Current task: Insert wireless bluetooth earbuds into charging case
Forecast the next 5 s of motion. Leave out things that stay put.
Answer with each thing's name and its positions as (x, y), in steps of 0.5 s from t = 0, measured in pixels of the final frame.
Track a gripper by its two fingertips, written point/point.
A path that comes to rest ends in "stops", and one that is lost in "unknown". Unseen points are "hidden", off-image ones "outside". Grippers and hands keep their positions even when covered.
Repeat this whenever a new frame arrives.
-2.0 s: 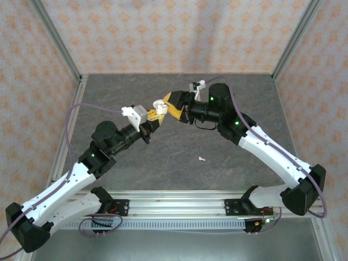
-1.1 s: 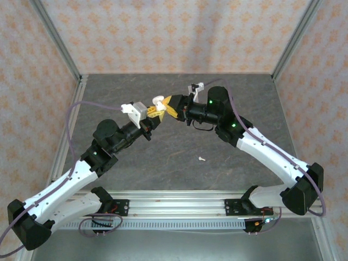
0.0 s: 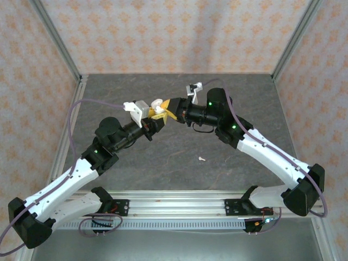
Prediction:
white charging case: (158, 107) (158, 109) (156, 115) (148, 132) (156, 139) (157, 140) (156, 140) (155, 141) (154, 140) (154, 136) (154, 130)
white earbud: (160, 107) (160, 110) (158, 116) (151, 132) (159, 139) (160, 140) (159, 141) (158, 141) (157, 140) (157, 136) (157, 130)
robot's left gripper: (161, 108)/(166, 113) (162, 109)/(165, 111) (159, 117)/(162, 120) (150, 133)/(153, 136) (158, 141)/(160, 144) (159, 142)/(161, 145) (158, 142)/(159, 146) (157, 143)/(159, 146) (156, 143)/(158, 146) (155, 136)/(158, 139) (157, 128)/(159, 131)
robot's right gripper: (162, 108)/(164, 109) (162, 109)/(163, 110) (163, 115)/(167, 117) (191, 136)/(198, 135) (198, 155)/(204, 151) (197, 161)/(202, 156) (198, 162)/(203, 158) (200, 161)/(201, 159) (199, 151)/(200, 150) (188, 117)/(189, 117) (166, 113)/(167, 113)

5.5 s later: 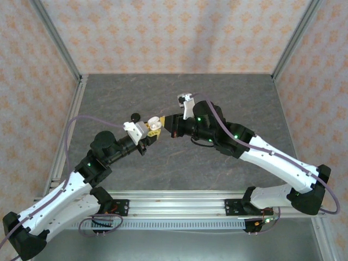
white charging case: (154, 124) (155, 124) (155, 124) (155, 123) (156, 123) (155, 122) (153, 123) (155, 127) (158, 129) stops
robot's left gripper: (157, 125)/(159, 128) (158, 125)/(160, 128) (158, 125)/(161, 128) (158, 124)/(161, 127) (159, 124)/(161, 127) (159, 123)/(161, 126) (155, 123)/(157, 126) (157, 129)/(159, 133) (162, 132)/(164, 135) (161, 129)/(163, 132) (159, 131)/(162, 133)
robot's right gripper: (162, 120)/(162, 120) (159, 123)/(159, 123) (158, 123)/(159, 123) (157, 122)/(158, 122) (156, 123)/(160, 121) (155, 123)/(161, 120) (156, 117)/(163, 114) (160, 105)/(166, 104) (156, 122)/(159, 122) (170, 132)/(173, 130) (186, 116)/(191, 116)

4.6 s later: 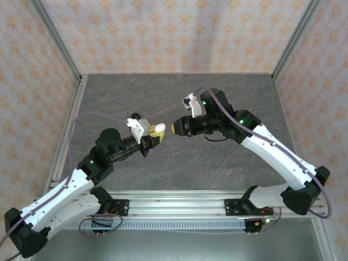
white charging case: (160, 129) (159, 130) (164, 131) (168, 131) stops
robot's left gripper: (161, 129)/(163, 132) (160, 132)/(162, 133) (170, 138)/(173, 138) (174, 134)/(176, 134) (166, 127)/(174, 128) (147, 106)/(161, 111) (109, 116)/(129, 120) (102, 124)/(122, 124) (108, 121)/(128, 122) stops
robot's right gripper: (172, 130)/(176, 128) (188, 116)/(193, 116) (195, 124)/(201, 125) (198, 127)/(203, 129) (202, 123)/(208, 125) (220, 114)/(235, 117) (237, 124)/(258, 127) (237, 123)/(257, 127) (239, 120)/(259, 124) (241, 120)/(261, 124) (238, 119)/(258, 122)

